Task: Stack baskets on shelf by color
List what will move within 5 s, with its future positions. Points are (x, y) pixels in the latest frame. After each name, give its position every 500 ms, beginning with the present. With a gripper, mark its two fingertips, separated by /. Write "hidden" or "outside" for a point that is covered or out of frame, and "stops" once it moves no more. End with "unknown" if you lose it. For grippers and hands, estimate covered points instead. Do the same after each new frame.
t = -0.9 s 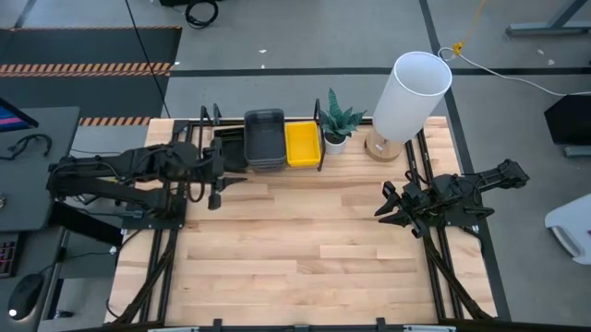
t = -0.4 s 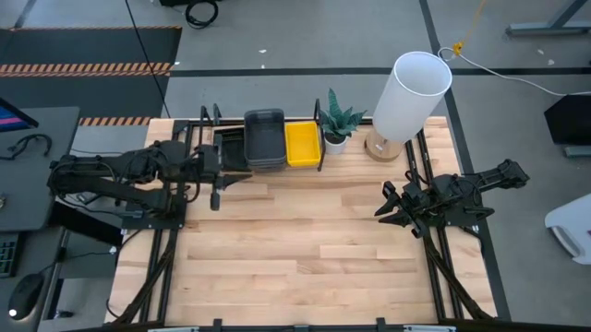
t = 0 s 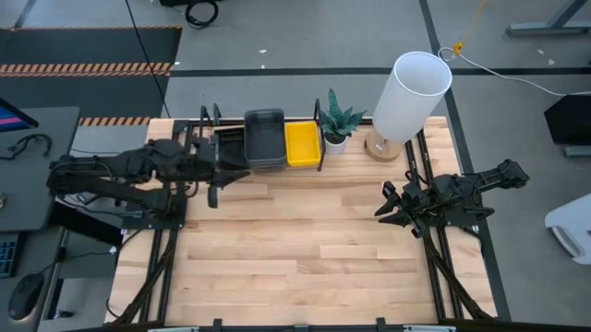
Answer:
robot's left gripper: (249, 166)/(249, 171) (229, 179)/(228, 185) (218, 189)/(217, 194) (225, 197)/(224, 202) (228, 202)/(228, 206) stops

